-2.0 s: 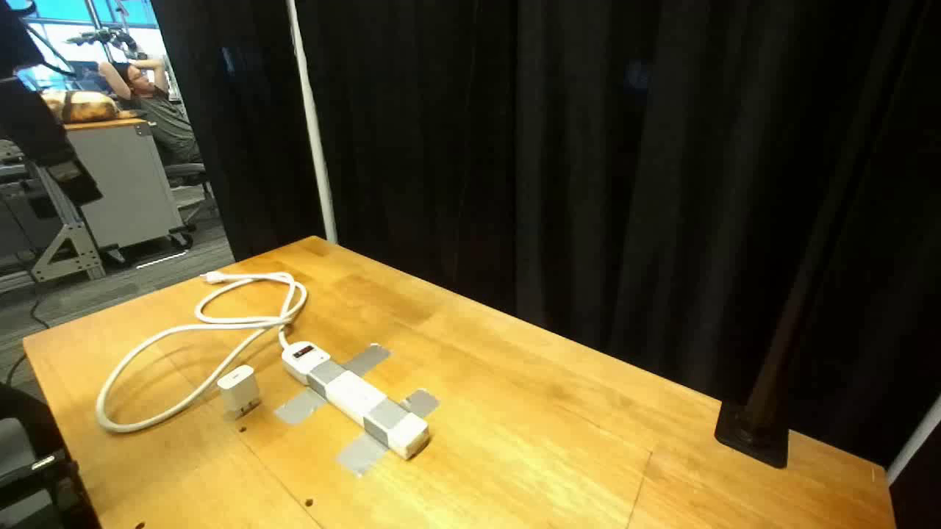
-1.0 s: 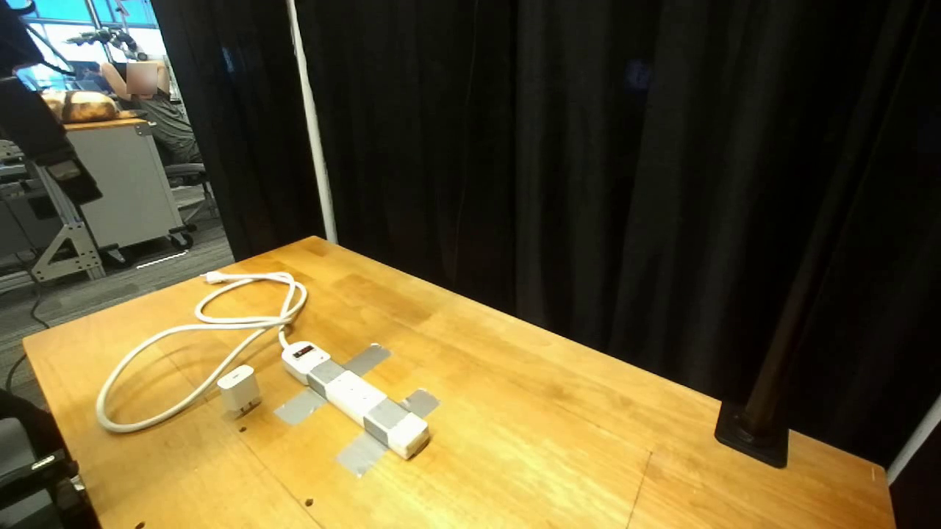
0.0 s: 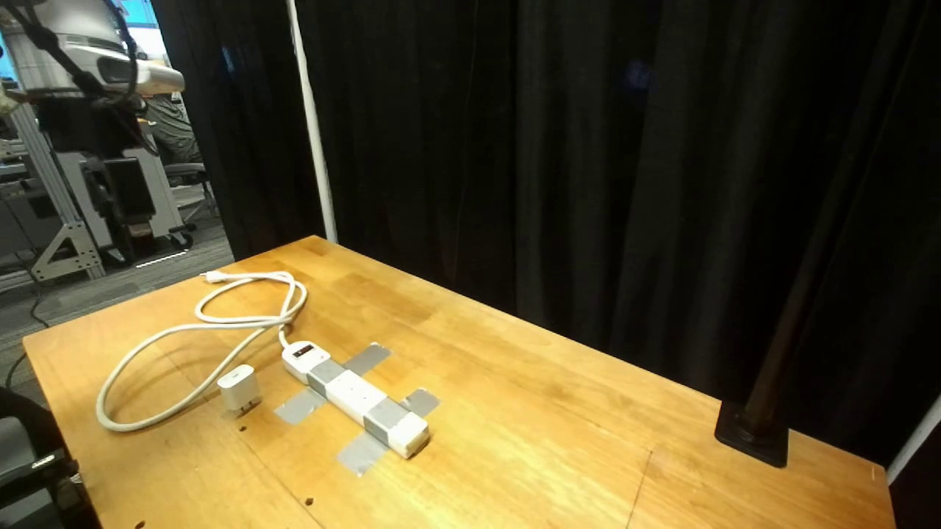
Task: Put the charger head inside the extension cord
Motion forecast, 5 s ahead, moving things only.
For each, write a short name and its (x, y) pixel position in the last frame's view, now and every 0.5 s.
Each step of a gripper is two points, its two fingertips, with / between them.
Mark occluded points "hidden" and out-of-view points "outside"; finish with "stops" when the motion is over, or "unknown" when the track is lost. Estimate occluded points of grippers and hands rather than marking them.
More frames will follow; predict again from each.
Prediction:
white charger head: (240, 389) (240, 389) (240, 389) (240, 389) (240, 389) (241, 391) (241, 393) (242, 386) (274, 346) (306, 342) (335, 354)
gripper: (148, 255)/(128, 247) (203, 301)/(175, 289) (213, 342)/(185, 324) (230, 368)/(203, 347) (247, 390)/(221, 365) (258, 399)/(237, 377) (253, 397)/(245, 388) (249, 396)/(241, 387) (286, 349)/(278, 341) (324, 342)/(315, 335) (346, 359)/(337, 352)

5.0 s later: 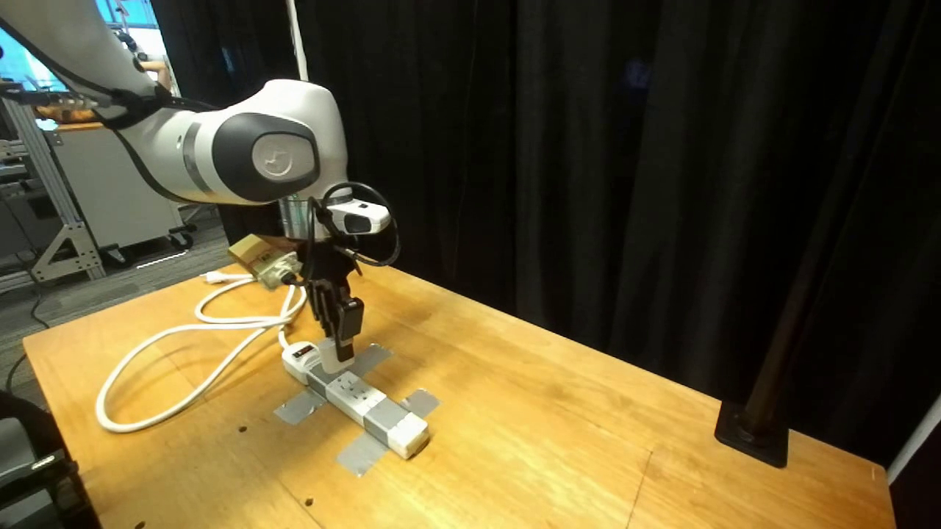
white charger head: (335, 354) (344, 363) (346, 364) (345, 364) (344, 363) (344, 363) (343, 365) stops
gripper: (346, 359)/(337, 352) (355, 369)/(345, 362) (356, 370)/(346, 362) (355, 368)/(345, 359) (354, 368)/(344, 359) (354, 369)/(344, 360) (354, 369)/(344, 361) (351, 373)/(340, 364) (351, 373)/(340, 365) stops

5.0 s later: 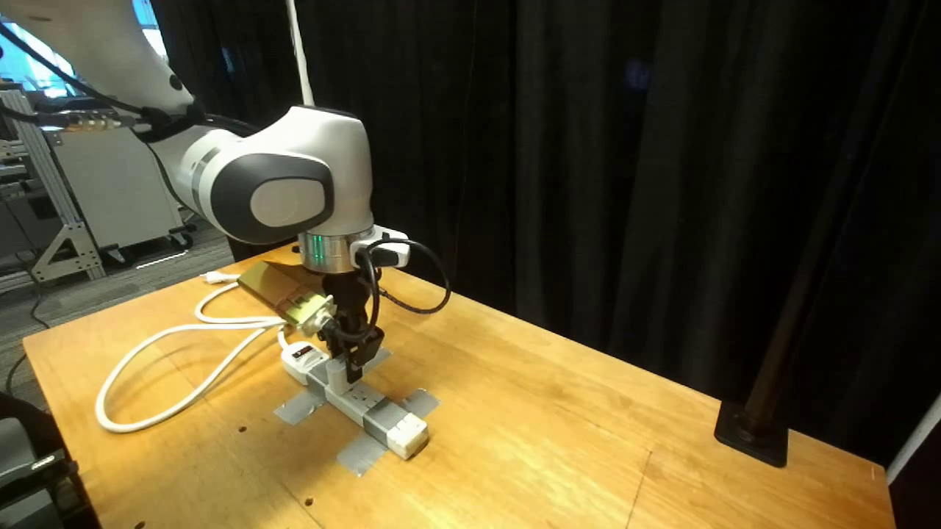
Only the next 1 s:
gripper: (354, 380)/(341, 371) (312, 410)/(282, 390) (279, 338)/(241, 325)

